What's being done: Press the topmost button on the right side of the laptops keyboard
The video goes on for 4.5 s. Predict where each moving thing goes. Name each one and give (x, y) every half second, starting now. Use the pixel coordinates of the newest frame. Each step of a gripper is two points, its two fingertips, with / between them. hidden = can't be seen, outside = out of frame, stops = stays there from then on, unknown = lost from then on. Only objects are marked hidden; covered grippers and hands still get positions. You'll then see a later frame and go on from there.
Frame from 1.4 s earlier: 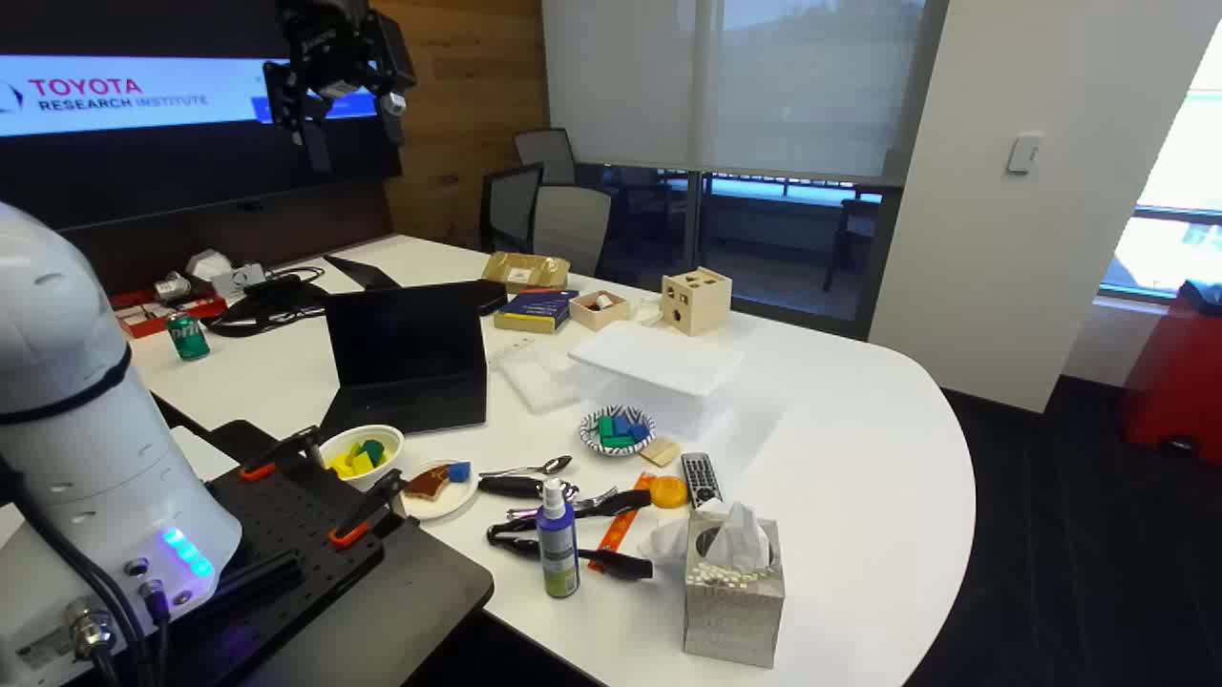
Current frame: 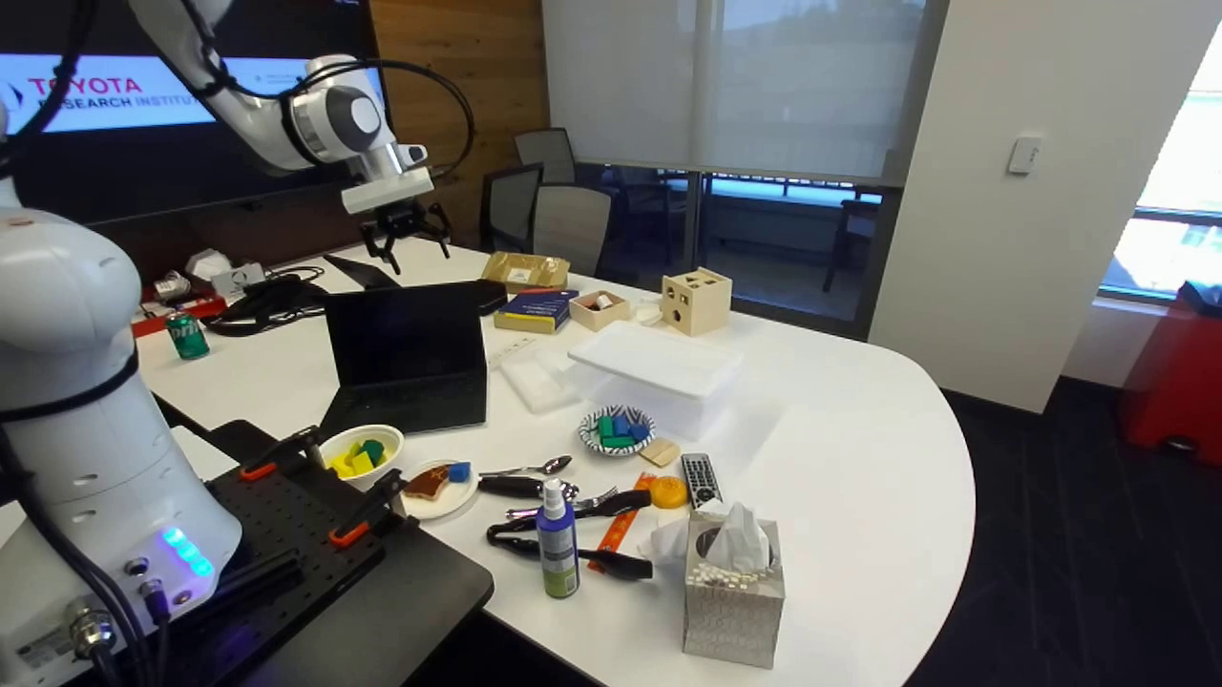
gripper: (446, 257)/(402, 272) (455, 316)/(431, 324) (449, 337)/(448, 337) (454, 353)/(453, 353) (460, 365)/(460, 365) (466, 369)/(465, 370) (465, 377)/(465, 377) (466, 377)/(466, 377) (470, 364)/(469, 364) (472, 330)/(458, 332)

